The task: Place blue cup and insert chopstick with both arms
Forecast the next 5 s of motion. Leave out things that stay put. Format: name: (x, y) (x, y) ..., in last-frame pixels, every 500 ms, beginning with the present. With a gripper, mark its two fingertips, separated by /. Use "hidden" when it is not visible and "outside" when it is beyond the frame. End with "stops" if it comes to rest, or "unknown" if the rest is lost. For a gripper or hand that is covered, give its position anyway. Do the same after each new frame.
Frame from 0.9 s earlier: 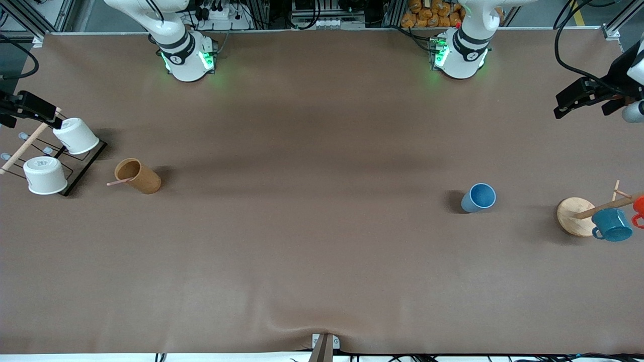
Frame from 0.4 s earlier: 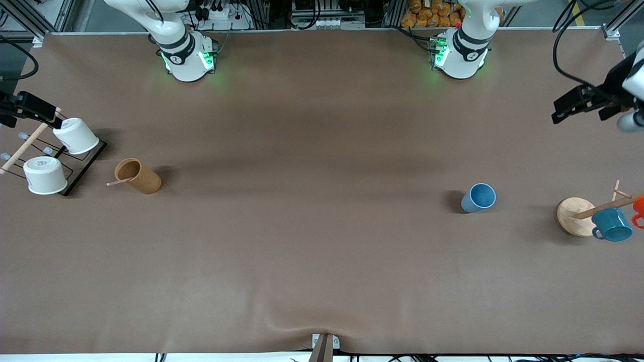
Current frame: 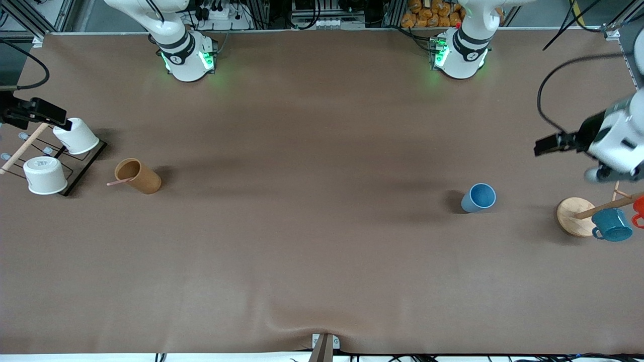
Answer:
blue cup: (478, 198) (478, 198) (478, 198) (478, 198) (473, 197) (448, 191) (401, 173) (345, 152) (336, 153) stops
robot's left gripper: (537, 154)/(574, 151) (512, 181)/(544, 178) (496, 188)/(523, 185) (490, 195)/(511, 193) (490, 197)/(500, 196) (480, 194)/(482, 194) (412, 174)/(413, 174) (357, 148)/(359, 148) (344, 148)/(346, 148) (341, 164)/(361, 156) (407, 177)/(436, 159)
robot's right gripper: (30, 126)/(70, 127) (61, 135)/(97, 136) (88, 152)/(120, 152) (96, 174)/(127, 175) (91, 183)/(121, 184) (100, 184)/(129, 186) (110, 178)/(128, 179) (119, 177)/(120, 177) (119, 177)/(119, 177) (117, 179)/(117, 179) (113, 179)/(116, 180)

